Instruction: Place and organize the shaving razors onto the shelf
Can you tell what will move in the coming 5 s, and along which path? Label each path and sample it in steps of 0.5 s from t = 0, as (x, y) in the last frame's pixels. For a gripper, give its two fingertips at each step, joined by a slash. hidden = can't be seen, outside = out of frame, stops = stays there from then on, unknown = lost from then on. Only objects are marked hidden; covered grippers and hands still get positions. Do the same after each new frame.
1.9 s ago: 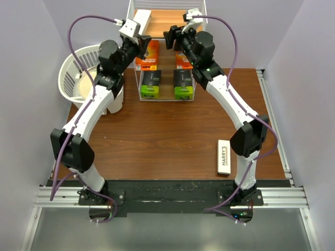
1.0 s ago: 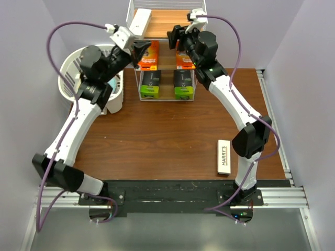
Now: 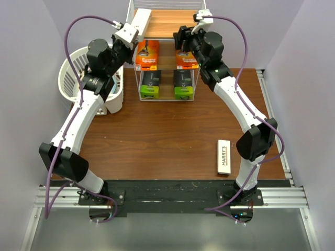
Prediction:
white Harry's razor box: (224, 157) (224, 157) (224, 157) (224, 157) (224, 157) (224, 158) (211, 154) (182, 140) (170, 137) (174, 135) (174, 138)
robot's left gripper: (137, 41)/(137, 41) (140, 34)/(140, 34) (143, 33)/(143, 33) (130, 53)/(147, 66) (142, 102)/(153, 109) (142, 104)/(153, 110) (143, 99)/(154, 105) (139, 100)/(150, 108) (149, 121)/(158, 128) (167, 135)/(172, 141) (175, 130)/(179, 136)
robot's right gripper: (175, 33)/(188, 31) (175, 33)/(189, 30) (175, 36)/(192, 32) (201, 102)/(220, 95) (212, 144)/(230, 140) (215, 153)/(231, 151) (213, 149)/(221, 148) (171, 124)/(176, 121) (166, 128)/(168, 128) (174, 122)/(175, 122) (187, 129)/(193, 127)

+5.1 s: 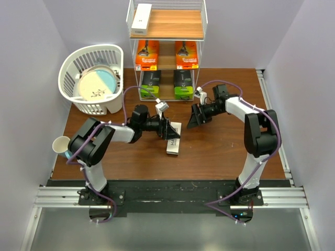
white Harry's razor box: (174, 138) (174, 138) (170, 139) (165, 143) (162, 146) (161, 146) (161, 150) (161, 154) (165, 166) (167, 175) (167, 167)
robot's left gripper: (175, 131)/(180, 136) (172, 124)/(185, 130) (166, 129)/(177, 133) (170, 132)/(173, 131) (171, 143)/(172, 138) (171, 143)/(171, 137) (173, 146)/(173, 140) (170, 141)/(170, 133) (170, 127)/(167, 127) (151, 107)/(161, 114) (137, 152)/(137, 152)
robot's right gripper: (187, 127)/(195, 124) (194, 120)/(209, 119) (198, 119)/(214, 120) (188, 126)/(200, 128) (174, 129)/(180, 117) (178, 139)/(173, 124) (177, 148)/(169, 135) (179, 154)/(173, 147) (188, 165)/(182, 148) (177, 178)/(172, 162) (173, 185)/(167, 166)

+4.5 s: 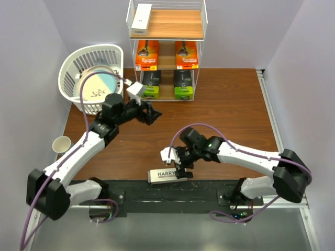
white Harry's razor box: (167, 175) (167, 167) (167, 159) (168, 152) (173, 151) (173, 150) (173, 144) (171, 137) (167, 139) stops
robot's left gripper: (151, 106)/(162, 114) (137, 152)/(137, 152) (139, 155)/(139, 155) (150, 147)/(150, 147) (146, 143)/(146, 143) (144, 141)/(153, 141) (150, 145)/(157, 147) (154, 138)/(160, 139) (160, 132)/(166, 132) (151, 127)/(159, 126) (146, 132)/(154, 130)
robot's right gripper: (177, 178)/(172, 161) (173, 185)/(167, 166) (170, 164)/(173, 151) (166, 157)/(169, 146) (166, 154)/(172, 138) (178, 158)/(184, 142) (173, 151)/(178, 144) (170, 140)/(176, 142) (171, 138)/(181, 140) (162, 149)/(177, 144) (163, 146)/(171, 144)

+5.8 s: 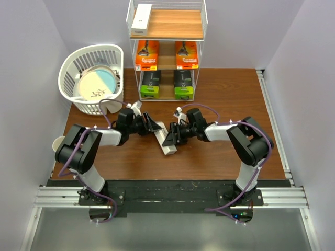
white Harry's razor box: (165, 138) (162, 140) (160, 139) (159, 139) (159, 139) (163, 135) (167, 122) (170, 87) (180, 45) (188, 30) (191, 28)
robot's left gripper: (156, 130)/(161, 128) (153, 132)/(157, 128) (150, 132)/(153, 128) (148, 133)/(151, 128) (148, 133)/(151, 128) (148, 130)/(152, 124) (144, 110)/(152, 108) (127, 57)/(134, 61) (158, 54)/(158, 54) (175, 58)/(175, 58) (183, 48)/(183, 48)
robot's right gripper: (163, 145)/(169, 145) (169, 142)/(181, 134) (164, 157)/(171, 140) (165, 156)/(172, 140) (161, 150)/(167, 137) (166, 146)/(170, 140) (173, 136)/(177, 134) (177, 101)/(180, 100) (184, 53)/(187, 55) (188, 40)/(190, 45) (194, 34)/(198, 46)

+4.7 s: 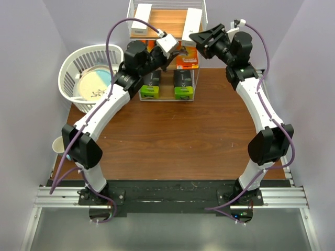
white Harry's razor box: (192, 27) (190, 28) (190, 29) (193, 29) (196, 28) (197, 28) (197, 28) (197, 25) (197, 24) (196, 20) (196, 20)
robot's left gripper: (179, 52)/(179, 52) (188, 43)/(188, 43) (180, 26)/(180, 26) (183, 24)/(183, 24) (190, 25)/(190, 25) (181, 24)/(181, 24) (168, 12)/(168, 12) (165, 33)/(165, 33) (163, 38)/(163, 38) (163, 39)/(163, 39) (162, 42)/(162, 42)
robot's right gripper: (191, 35)/(193, 42) (197, 35)/(201, 48) (198, 34)/(202, 47) (198, 35)/(202, 48) (198, 35)/(202, 48) (198, 38)/(204, 51) (200, 51)/(200, 51) (196, 43)/(196, 43) (196, 41)/(196, 41) (197, 35)/(197, 35) (195, 41)/(197, 44)

